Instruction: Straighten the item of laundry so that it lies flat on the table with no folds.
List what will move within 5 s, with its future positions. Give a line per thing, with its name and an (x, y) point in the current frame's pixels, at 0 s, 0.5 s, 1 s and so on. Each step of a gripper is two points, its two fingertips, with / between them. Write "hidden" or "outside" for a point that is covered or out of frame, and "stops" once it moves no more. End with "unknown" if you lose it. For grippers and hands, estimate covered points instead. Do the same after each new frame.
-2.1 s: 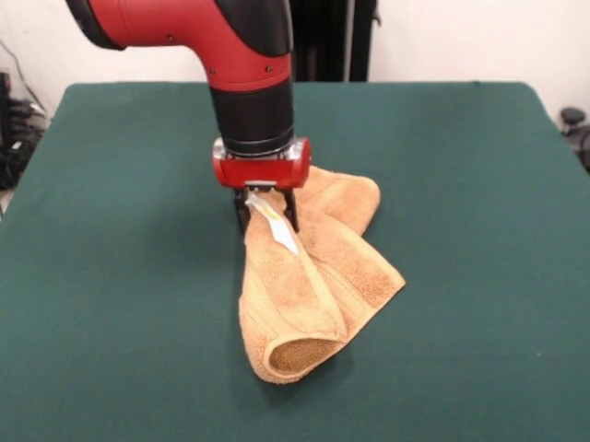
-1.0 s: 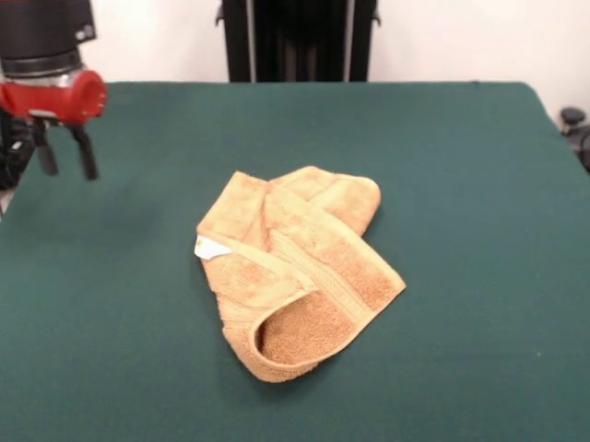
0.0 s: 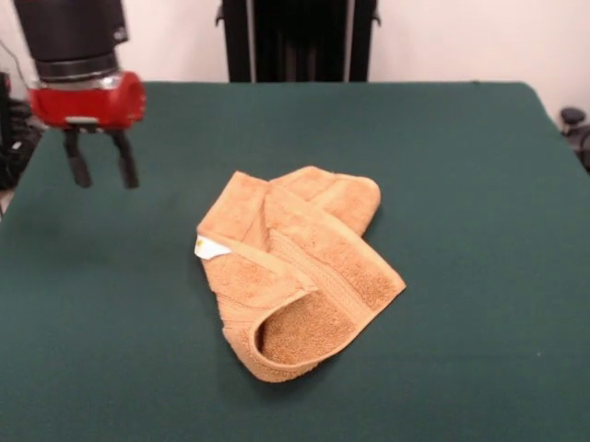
gripper: (109, 184)/(76, 182) (201, 197)/(165, 197) (271, 231)/(230, 233) (281, 287)/(238, 287) (291, 326)/(252, 325) (291, 331)/(252, 330) (314, 314)/(273, 313) (381, 273)/(335, 274) (402, 266)/(355, 267) (376, 272)/(332, 271) (356, 280)/(318, 277)

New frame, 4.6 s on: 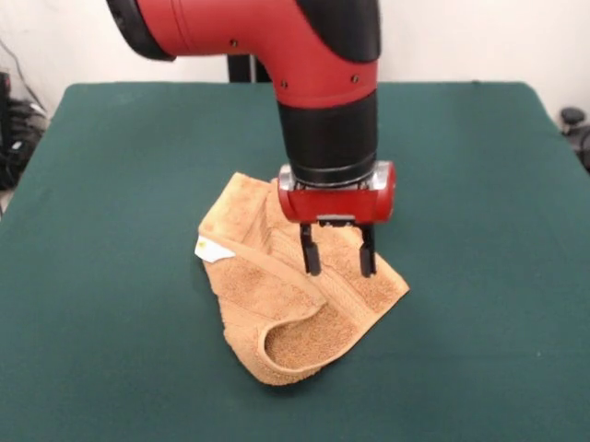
orange towel: (295, 268) (295, 268) (293, 267) (272, 262) (232, 261) (213, 271) stops
gripper: (369, 275)/(327, 273) (356, 282)/(318, 280) (353, 286)/(315, 283) (330, 283)/(293, 280) (244, 277)/(210, 272) (199, 269)/(165, 263) (194, 251)/(160, 246) (203, 229)/(169, 224) (249, 234)/(213, 232) (294, 242)/(257, 241) (306, 244)/(268, 243)

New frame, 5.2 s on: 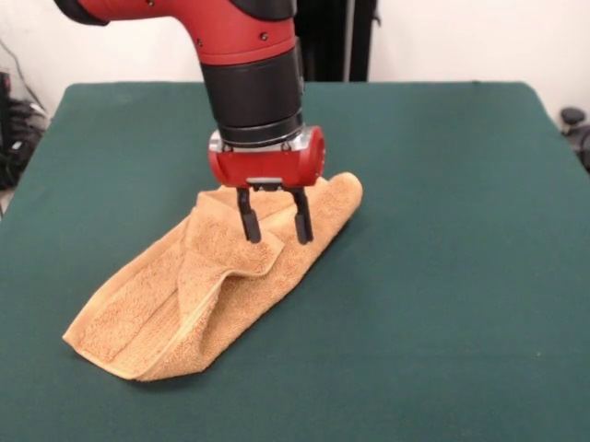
gripper: (301, 243)/(263, 241) (319, 211)/(283, 210) (320, 206)/(284, 205) (289, 209)/(253, 205) (263, 208)/(227, 203) (264, 209)/(228, 204) (263, 207)/(227, 202) (260, 194)/(223, 189) (252, 181)/(215, 176) (254, 184)/(217, 179) (255, 191)/(219, 185)

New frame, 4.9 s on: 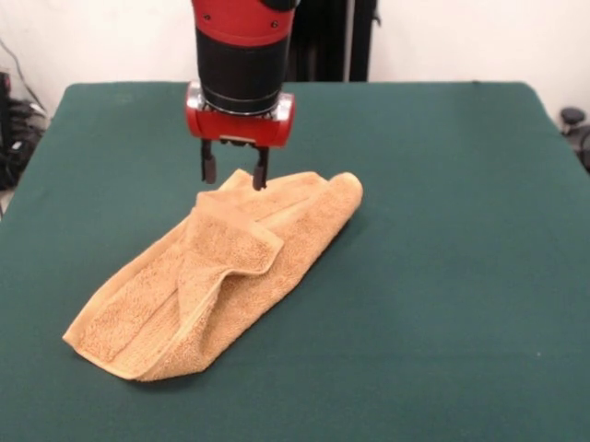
gripper: (254, 187)/(218, 182) (246, 200)/(211, 195) (232, 205)/(197, 200) (216, 207)/(181, 202) (214, 212)/(179, 206) (203, 216)/(168, 209) (160, 218)/(160, 218) (161, 219)/(161, 219) (159, 216)/(159, 216) (162, 203)/(162, 203) (179, 202)/(179, 202)

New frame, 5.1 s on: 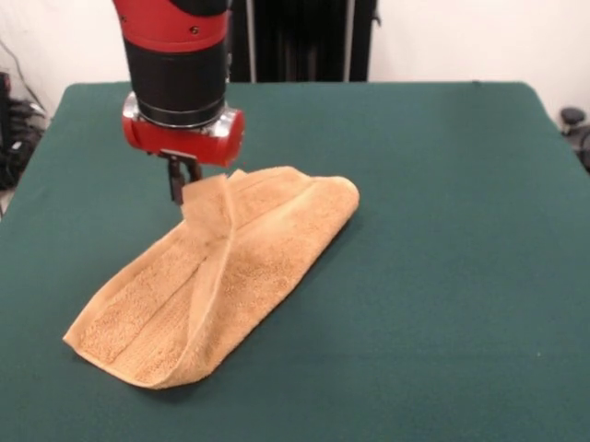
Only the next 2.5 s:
orange towel: (208, 269) (212, 272) (213, 274) (213, 279) (216, 284) (219, 286)
gripper: (186, 204)/(186, 204) (225, 223)/(225, 223) (233, 250)/(233, 250) (234, 290)/(234, 290) (255, 304)/(255, 304) (310, 292)/(310, 292)

